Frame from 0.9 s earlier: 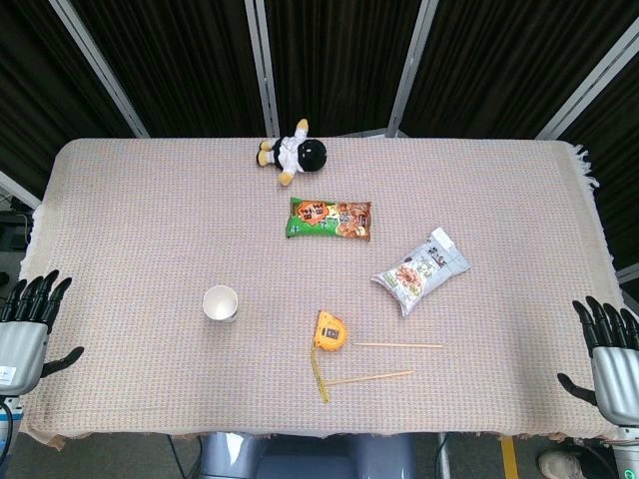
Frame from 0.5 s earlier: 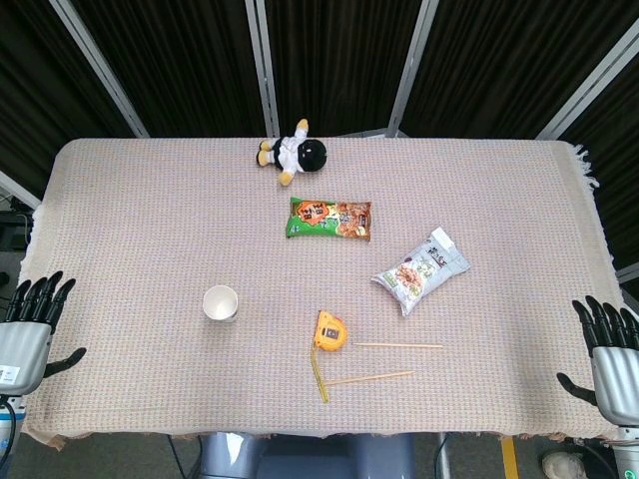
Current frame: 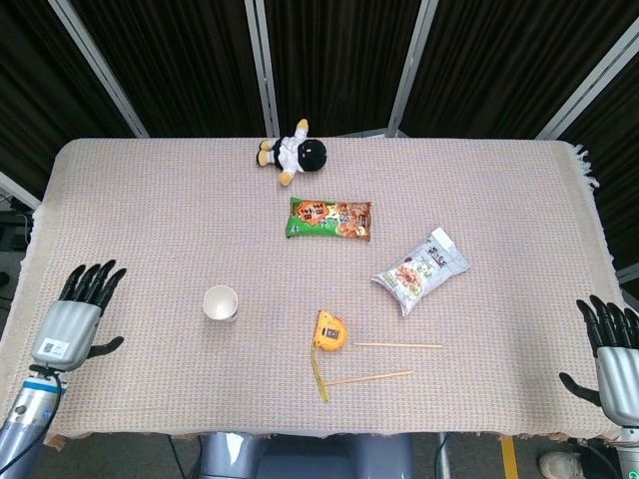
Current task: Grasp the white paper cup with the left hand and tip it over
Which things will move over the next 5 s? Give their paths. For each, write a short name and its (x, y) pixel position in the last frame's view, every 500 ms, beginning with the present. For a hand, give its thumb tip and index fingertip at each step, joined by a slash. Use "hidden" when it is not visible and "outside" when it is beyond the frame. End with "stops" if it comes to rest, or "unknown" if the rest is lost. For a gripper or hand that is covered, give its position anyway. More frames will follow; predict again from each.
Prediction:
white paper cup: (221, 304) (221, 304) (222, 304) (228, 306) (219, 306) (209, 303) (207, 303) (214, 305) (238, 313) (234, 317) (221, 312)
left robot hand: (122, 339)/(125, 269) (178, 327)/(193, 264) (215, 321)/(230, 275) (230, 317)/(236, 288) (217, 318)/(221, 290) (201, 318)/(209, 278) (210, 322)/(221, 282) (223, 320)/(229, 289) (249, 328)/(250, 298) (242, 332)/(240, 297) (216, 331)/(215, 270)

